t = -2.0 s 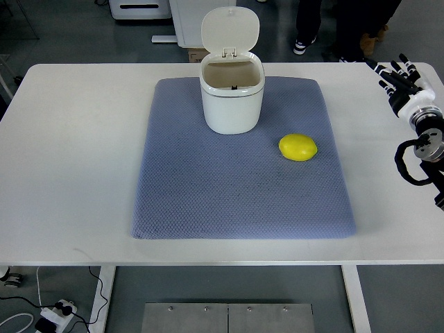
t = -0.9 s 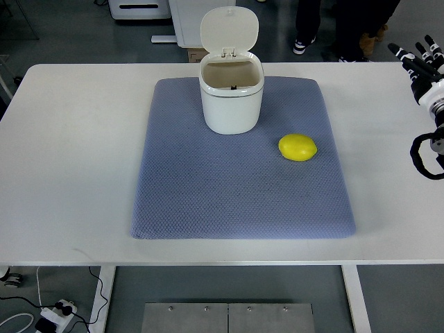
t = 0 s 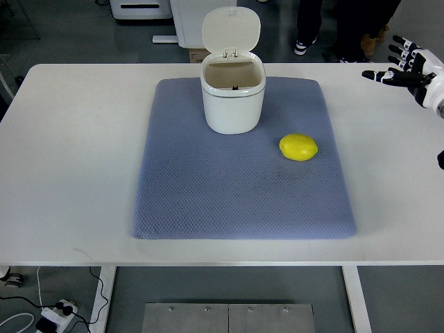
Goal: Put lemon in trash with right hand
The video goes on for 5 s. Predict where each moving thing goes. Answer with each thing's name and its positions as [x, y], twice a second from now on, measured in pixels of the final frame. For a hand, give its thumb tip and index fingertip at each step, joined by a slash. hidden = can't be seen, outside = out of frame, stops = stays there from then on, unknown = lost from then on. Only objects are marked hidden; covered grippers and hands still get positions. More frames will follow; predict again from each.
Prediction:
yellow lemon: [298, 147] [298, 147] [298, 147] [298, 147] [298, 147] [298, 148] [298, 149] [305, 148] [321, 142] [361, 75] [298, 62]
black and white robot hand: [363, 74]/[394, 37] [324, 137]/[325, 79] [291, 151]/[283, 92] [285, 167]/[272, 112] [298, 169]/[284, 119] [303, 168]/[289, 127] [300, 166]/[289, 135] [306, 164]/[296, 135] [320, 159]/[312, 130] [358, 96]/[352, 59] [297, 84]/[290, 46]

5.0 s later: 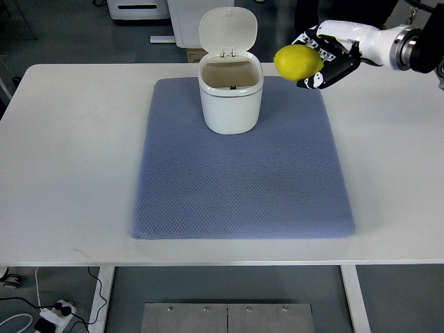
yellow lemon: [298, 62] [275, 62] [251, 61] [242, 59] [241, 58] [235, 93] hidden hidden hidden hidden hidden
black and white robot hand: [298, 84]/[291, 46] [274, 82]/[269, 46] [251, 80]/[247, 46] [242, 78]/[238, 45] [241, 77]/[238, 44] [243, 89]/[239, 34] [250, 98]/[245, 44] [338, 79]/[342, 20] [388, 50]/[417, 11] [376, 59]/[409, 45] [360, 55]/[389, 55]

